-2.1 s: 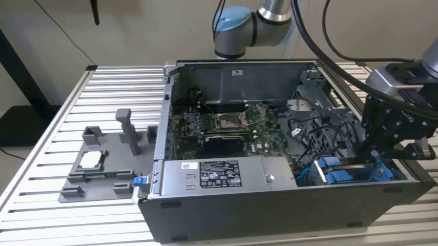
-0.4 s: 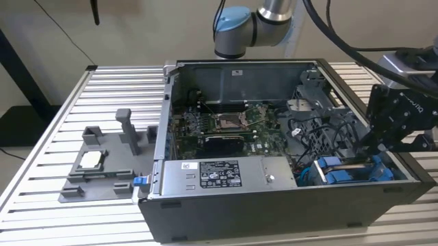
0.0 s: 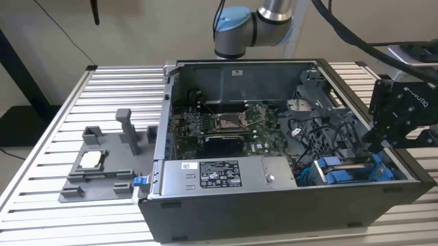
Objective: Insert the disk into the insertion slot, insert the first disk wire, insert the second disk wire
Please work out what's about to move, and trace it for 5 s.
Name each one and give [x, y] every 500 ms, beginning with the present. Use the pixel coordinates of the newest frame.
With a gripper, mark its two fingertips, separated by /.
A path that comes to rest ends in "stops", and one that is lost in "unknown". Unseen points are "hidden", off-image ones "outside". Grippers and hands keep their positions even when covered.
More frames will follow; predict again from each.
gripper: [369, 142]/[374, 150] [373, 136]/[379, 144] [374, 135]/[380, 143] [372, 132]/[377, 140] [366, 125]/[371, 132] [361, 119]/[366, 126] [359, 115]/[364, 122] [356, 115]/[361, 122] [351, 115]/[356, 122] [346, 115]/[350, 122] [340, 114]/[345, 121]

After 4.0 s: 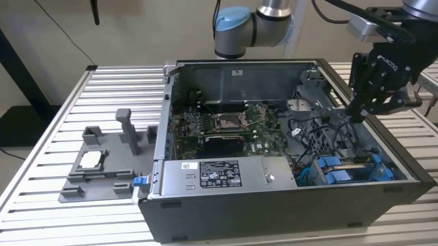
gripper: [351, 115]/[356, 122] [346, 115]/[350, 122] [340, 114]/[345, 121] [335, 114]/[340, 121] [330, 114]/[335, 121] [327, 113]/[331, 121] [325, 113]/[330, 121] [324, 114]/[329, 121] [324, 115]/[329, 122] [322, 116]/[327, 123] [321, 116]/[325, 123]

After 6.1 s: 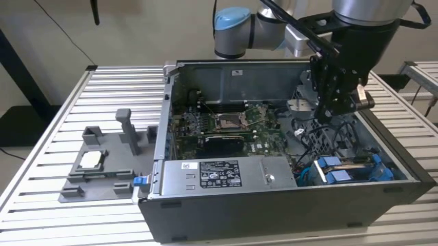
black disk cable with white tag: [314, 130] [315, 130] [316, 130] [317, 129] [320, 128] [323, 128] [326, 128] [328, 129] stops
gripper: [322, 118]/[324, 121] [323, 119]/[324, 122] [325, 121]/[327, 124] [330, 124]/[332, 127] [337, 128]/[339, 130] [343, 132]/[345, 134] [349, 136]/[351, 139] [351, 138]/[354, 141] [350, 136]/[352, 139] [351, 140]/[353, 142] [351, 143]/[352, 146]

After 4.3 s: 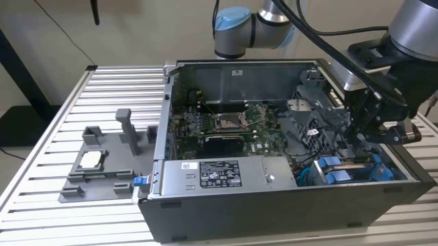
gripper: [351, 138]/[353, 141] [351, 141]/[352, 144] [351, 145]/[353, 148] [351, 148]/[353, 151] [351, 151]/[353, 154] [350, 152]/[352, 155] [350, 154]/[352, 156] stops

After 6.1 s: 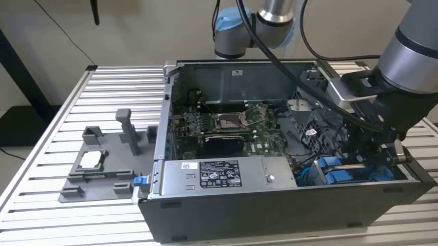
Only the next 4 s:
gripper: [349, 153]/[354, 163] [351, 149]/[357, 159] [353, 146]/[359, 156] [356, 143]/[362, 153] [356, 144]/[363, 154] [357, 145]/[364, 155] [358, 145]/[365, 155] [361, 140]/[368, 151] [364, 137]/[371, 147]

